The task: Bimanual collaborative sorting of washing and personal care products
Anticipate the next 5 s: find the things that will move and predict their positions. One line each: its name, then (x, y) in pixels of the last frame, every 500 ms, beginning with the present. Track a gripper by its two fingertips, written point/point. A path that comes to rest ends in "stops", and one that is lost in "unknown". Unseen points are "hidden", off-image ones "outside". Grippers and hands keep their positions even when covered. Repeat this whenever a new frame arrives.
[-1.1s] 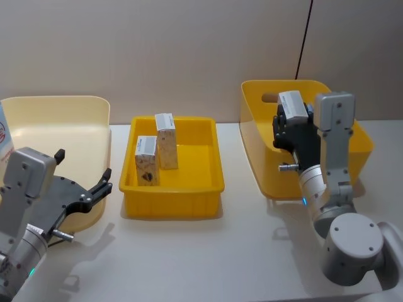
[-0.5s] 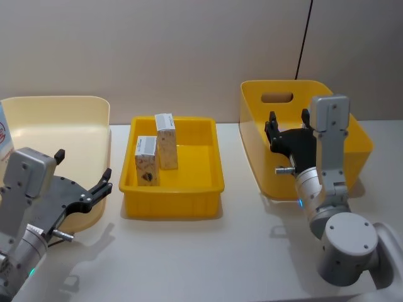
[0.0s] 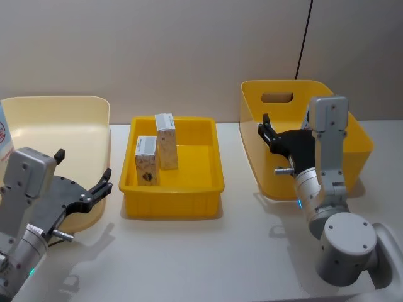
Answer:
right gripper: (266, 115)/(313, 111) (256, 111)/(300, 106) (243, 114)/(286, 107) (232, 122)/(274, 114) (228, 151)/(269, 140) (224, 171)/(264, 157) (224, 171)/(265, 157) stops

